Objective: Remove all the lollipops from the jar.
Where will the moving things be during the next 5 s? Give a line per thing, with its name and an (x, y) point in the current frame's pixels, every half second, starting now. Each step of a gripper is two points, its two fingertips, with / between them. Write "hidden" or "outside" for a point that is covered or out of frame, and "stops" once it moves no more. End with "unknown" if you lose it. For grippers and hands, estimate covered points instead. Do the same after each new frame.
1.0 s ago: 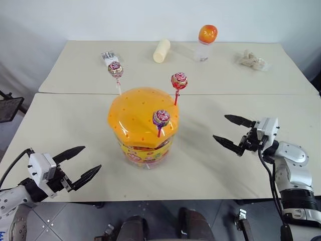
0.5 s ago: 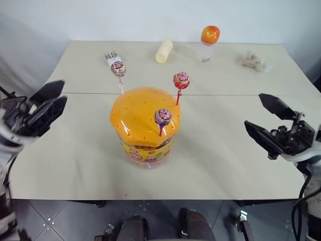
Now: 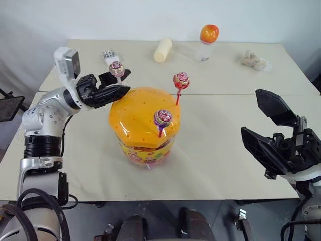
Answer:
pink lollipop with white stick: (118, 74) (119, 66) (74, 83) (57, 148) (54, 163) (55, 162) (55, 162) (55, 162) (55, 162) hidden (55, 162)
red lollipop: (180, 85) (183, 84) (176, 86) (183, 85) (181, 85) (176, 85) (178, 85) (176, 83) (238, 37) (246, 144) (241, 145)
purple lollipop: (162, 121) (164, 116) (157, 121) (165, 120) (163, 120) (158, 120) (159, 120) (155, 119) (163, 118) (159, 119) (153, 120)
left gripper: (131, 71)/(130, 87) (130, 78)/(132, 80) (84, 92)/(85, 93) (62, 153)/(64, 154) (72, 138)/(75, 146) (88, 92)/(94, 112) (96, 82)/(101, 107) (97, 84)/(100, 112) (101, 81)/(98, 111) (103, 118)/(100, 153) (98, 113)/(95, 143)
right gripper: (256, 90)/(242, 128) (247, 91)/(234, 131) (215, 116)/(215, 162) (204, 137)/(210, 177) (198, 118)/(199, 149) (190, 88)/(185, 107) (178, 93)/(174, 102) (172, 96)/(170, 99) (225, 56)/(223, 58) (250, 149)/(249, 151) (221, 114)/(218, 126)

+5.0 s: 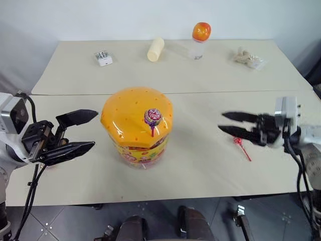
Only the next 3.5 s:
purple lollipop: (153, 120) (156, 120) (153, 120) (150, 122) (196, 59) (253, 128) (260, 134) (258, 134)
left gripper: (98, 113)/(95, 143) (98, 105)/(96, 132) (94, 108)/(91, 139) (97, 100)/(91, 137) (93, 105)/(87, 141) (95, 118)/(93, 156) (85, 123)/(79, 158) (84, 131)/(90, 154)
right gripper: (221, 114)/(218, 126) (166, 105)/(166, 125) (152, 123)/(153, 145) (150, 131)/(148, 134) (185, 80)/(184, 83) (257, 134)/(256, 136) (263, 143)/(255, 155) (231, 116)/(224, 146)

